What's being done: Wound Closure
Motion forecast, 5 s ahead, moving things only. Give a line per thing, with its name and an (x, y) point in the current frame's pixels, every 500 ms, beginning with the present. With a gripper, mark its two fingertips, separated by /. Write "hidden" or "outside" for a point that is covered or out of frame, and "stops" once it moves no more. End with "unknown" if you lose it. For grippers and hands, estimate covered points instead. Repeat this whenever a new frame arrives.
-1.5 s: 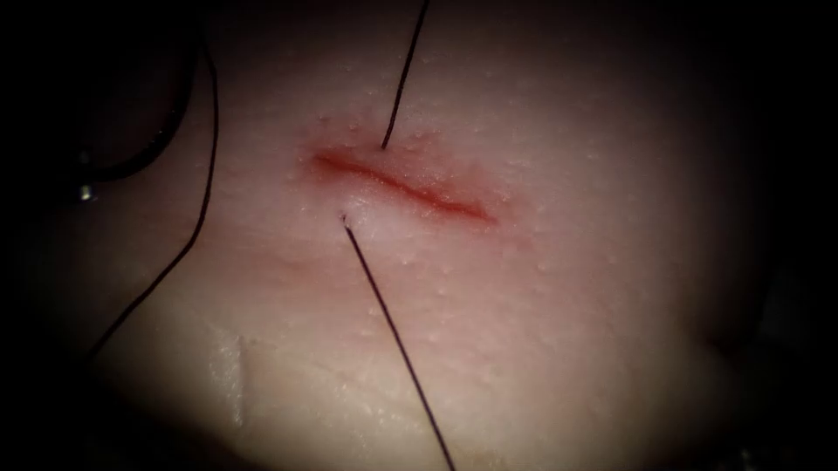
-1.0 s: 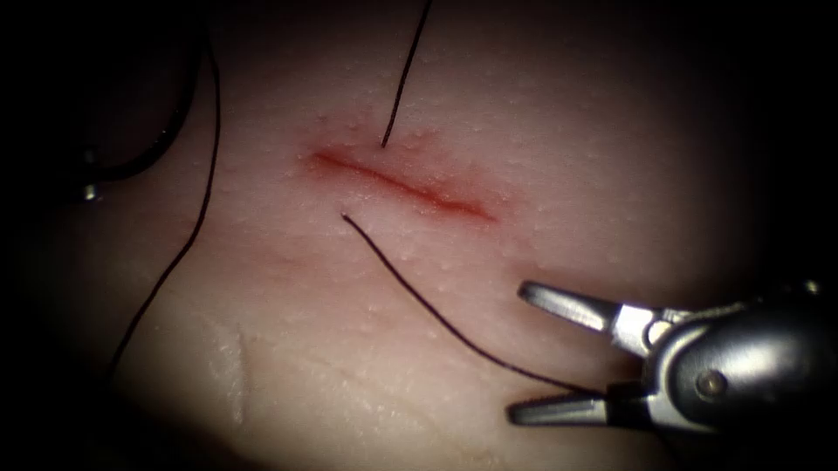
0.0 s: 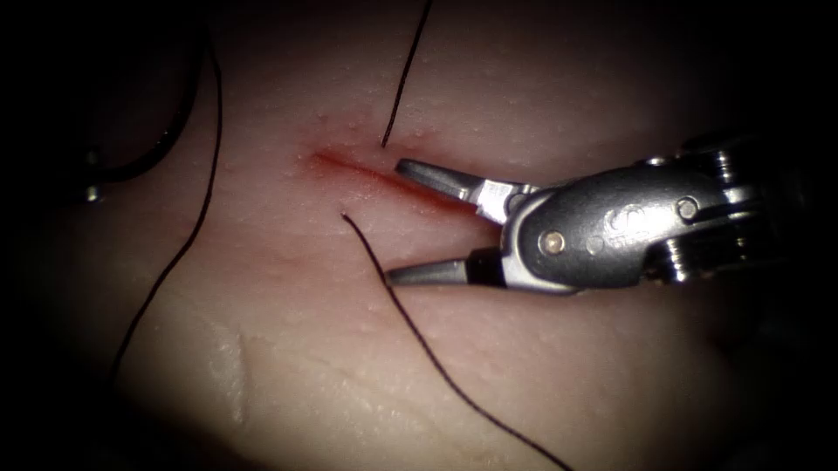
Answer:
curved suture needle: (169, 136) (167, 137) (165, 138) (162, 139) (164, 139) (166, 135) (165, 135) (163, 137) (161, 138) (158, 139) (152, 137)
left gripper: (97, 157)/(99, 194) (93, 160)/(96, 196) (89, 163)/(92, 199) (85, 166)/(89, 201) (86, 165)/(90, 200) (89, 161)/(92, 197) (88, 161)/(90, 196) (86, 162)/(90, 198) (83, 166)/(86, 200) (79, 167)/(82, 202) (71, 164)/(75, 199)
right gripper: (398, 166)/(386, 277) (383, 192)/(375, 271) (367, 218)/(364, 265) (352, 243)/(352, 259) (429, 374)/(429, 391) (477, 454)/(477, 469) outside (502, 298)/(498, 413) (427, 210)/(423, 318) (363, 183)/(361, 283) (338, 209)/(337, 266)

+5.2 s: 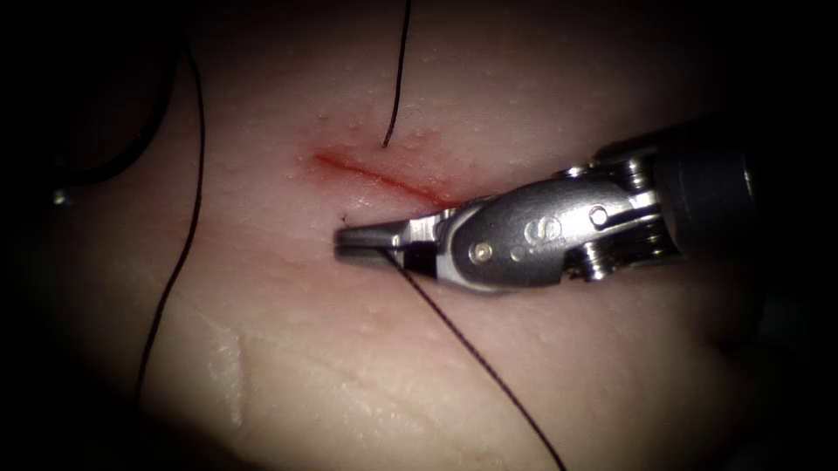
black suture thread: (388, 253) (379, 254) (367, 254) (370, 254) (378, 254) (382, 254) (368, 259) (355, 266) (371, 263) (377, 258) (372, 256)
right gripper: (337, 237)/(337, 251) (403, 307)/(403, 323) (452, 423)/(452, 438) outside outside (504, 227)/(498, 334) (397, 196)/(394, 296) (338, 207)/(337, 285) (345, 235)/(346, 271) (376, 266)/(376, 280) (422, 345)/(422, 361)

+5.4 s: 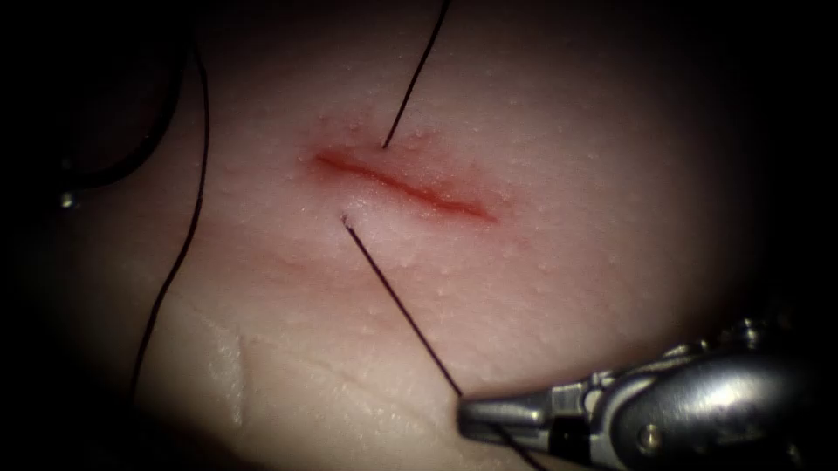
black suture thread: (368, 255) (363, 254) (378, 255) (390, 255) (392, 256) (405, 255) (389, 255) (366, 254) (360, 254) (365, 254) (375, 255)
right gripper: (460, 408)/(460, 427) (491, 469)/(491, 469) (520, 283)/(516, 402) (459, 228)/(455, 342) (382, 189)/(381, 294) (358, 214)/(358, 264) (397, 292)/(397, 309) (434, 394)/(434, 411) outside outside (500, 311)/(501, 429)

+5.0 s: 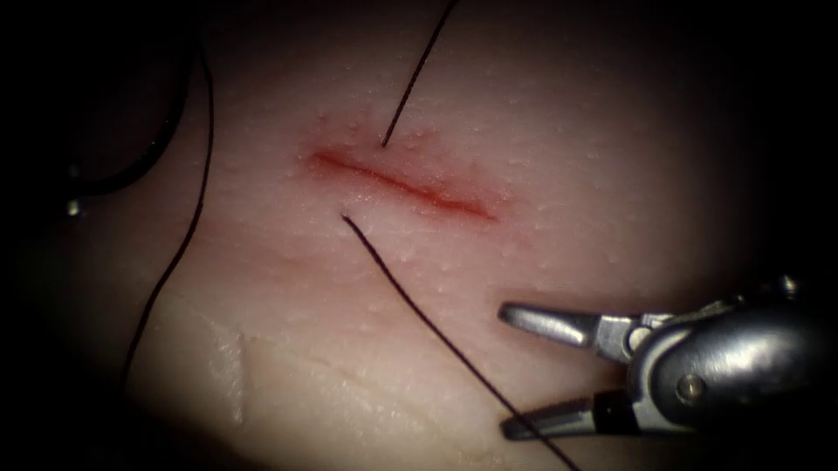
left gripper: (76, 173)/(80, 208) (73, 171)/(77, 207) (65, 177)/(69, 212) (60, 181)/(64, 216) (62, 180)/(66, 216) (70, 177)/(74, 214) (75, 179)/(79, 216) (76, 183)/(80, 220) (73, 184)/(77, 221) (69, 184)/(73, 220) (63, 182)/(67, 218)
right gripper: (500, 311)/(501, 429) (419, 196)/(419, 307) (348, 188)/(351, 276) (338, 232)/(339, 276) (379, 318)/(379, 331) (423, 427)/(423, 431) (464, 430)/(461, 469) (480, 316)/(473, 409) (431, 200)/(425, 306) (367, 210)/(363, 283) (356, 266)/(356, 279)

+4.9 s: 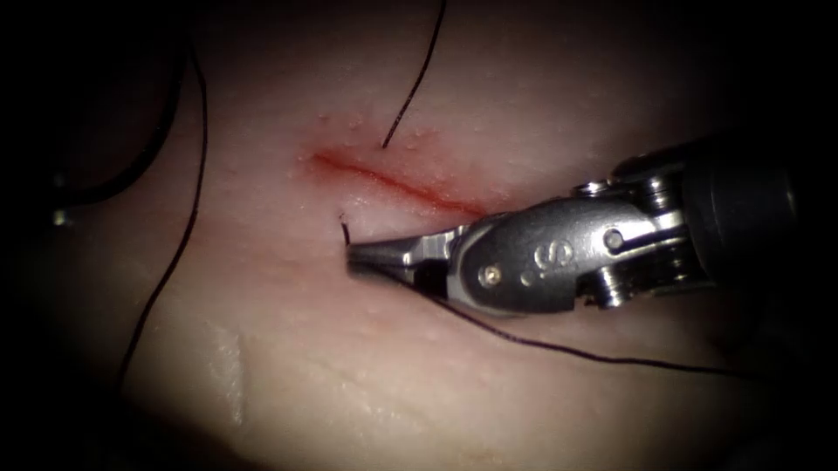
curved suture needle: (149, 154) (151, 156) (154, 157) (155, 157) (157, 157) (159, 158) (161, 152) (162, 144) (164, 133) (169, 112) (176, 100)
left gripper: (63, 182)/(67, 217) (64, 184)/(68, 221) (69, 187)/(72, 223) (71, 186)/(75, 223) (73, 187)/(77, 224) (75, 189)/(79, 226) (78, 182)/(82, 218) (80, 173)/(84, 208) (84, 160)/(88, 194) (93, 138)/(97, 169) (114, 127)/(118, 154)
right gripper: (348, 251)/(348, 264) (386, 324)/(386, 340) (402, 412)/(402, 428) (510, 267)/(502, 347) (516, 153)/(496, 241) (437, 97)/(405, 148) (409, 76)/(383, 109) (393, 64)/(380, 83) (382, 51)/(380, 60) (393, 38)/(389, 49) (425, 29)/(403, 65)

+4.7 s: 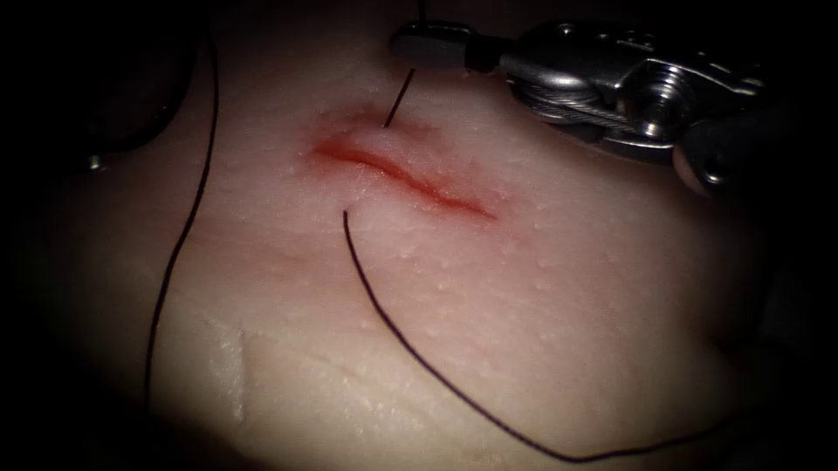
black suture thread: (355, 262) (373, 257) (379, 256) stops
curved suture needle: (170, 106) (180, 96) (188, 84) (184, 79) stops
left gripper: (99, 133)/(103, 162) (123, 123)/(127, 149) (141, 106)/(145, 131) (108, 113)/(112, 164) (83, 119)/(89, 174) (197, 200)/(202, 256) (319, 285)/(326, 336) (466, 294)/(473, 458) (533, 303)/(526, 428) (559, 303)/(543, 398) (560, 310)/(542, 405)
right gripper: (394, 34)/(390, 46) (445, 25)/(411, 79) (490, 40)/(454, 106) (498, 46)/(465, 115) (501, 68)/(470, 143) (556, 77)/(531, 164) (574, 77)/(550, 169) (575, 82)/(553, 174) (572, 84)/(549, 176) stops

